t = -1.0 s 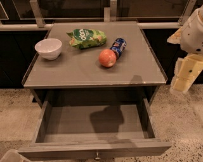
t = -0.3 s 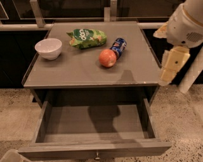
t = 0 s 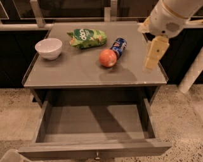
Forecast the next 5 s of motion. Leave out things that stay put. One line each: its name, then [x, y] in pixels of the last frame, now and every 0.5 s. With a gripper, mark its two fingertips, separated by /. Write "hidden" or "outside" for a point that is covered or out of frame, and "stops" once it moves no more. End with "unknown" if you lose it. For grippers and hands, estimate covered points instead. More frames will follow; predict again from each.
robot gripper with yellow fingers: [147, 71]/[139, 30] [133, 59]/[128, 23] [133, 57]/[127, 21] [117, 62]/[108, 26] [101, 68]/[89, 32] [100, 68]/[90, 33] [97, 68]/[93, 39] [100, 65]/[96, 36] [110, 57]/[111, 27] [108, 59]/[109, 29] [109, 67]/[111, 37]

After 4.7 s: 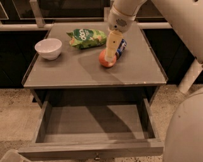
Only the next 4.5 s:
red apple: [108, 58] [107, 58] [107, 58] [106, 59] [105, 59] [102, 59] [95, 55] [80, 52] [73, 52] [70, 52]
blue Pepsi can: [118, 48] [117, 48] [115, 48] [113, 48] stops
robot gripper with yellow fingers: [108, 60]/[109, 30] [110, 70]/[112, 41] [108, 73]/[110, 44] [105, 73]/[108, 43] [105, 71]/[107, 47] [104, 67]/[107, 52] [106, 61]/[107, 57] stops

